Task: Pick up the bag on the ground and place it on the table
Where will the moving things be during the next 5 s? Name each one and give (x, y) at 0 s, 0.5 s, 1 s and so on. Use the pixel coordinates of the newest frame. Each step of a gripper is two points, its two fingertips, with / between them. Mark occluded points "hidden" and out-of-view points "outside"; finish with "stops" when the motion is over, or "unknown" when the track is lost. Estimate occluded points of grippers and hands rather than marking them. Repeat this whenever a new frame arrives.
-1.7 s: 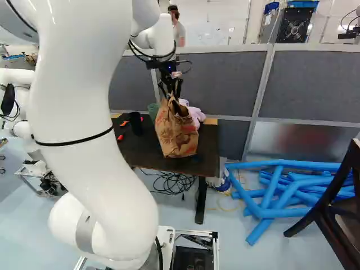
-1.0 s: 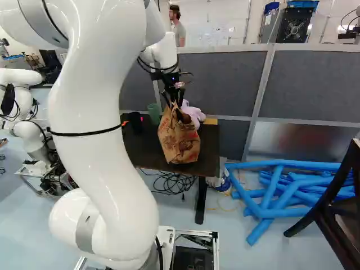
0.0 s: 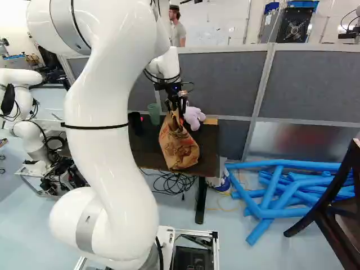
brown paper bag: (178, 142) (177, 141) (177, 141) (176, 140) (176, 139) (176, 139) (176, 139) (176, 137) (177, 135) (179, 126) (181, 117)
black gripper with orange fingertips: (176, 122)/(181, 121) (170, 121)/(184, 118) (164, 119)/(188, 116) (159, 117)/(189, 112) (156, 114)/(185, 108) (152, 111)/(182, 103) (150, 104)/(181, 96) (150, 103)/(181, 94) stops

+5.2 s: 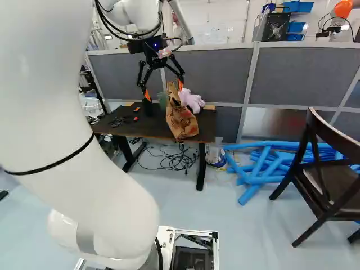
black gripper with orange fingertips: (150, 102)/(181, 92) (150, 102)/(181, 92) (150, 102)/(181, 92) (151, 104)/(181, 94) (153, 108)/(182, 98) (155, 113)/(183, 102) (156, 117)/(182, 108) (156, 121)/(181, 113) (155, 124)/(179, 116) (153, 128)/(177, 122) (152, 132)/(176, 126)

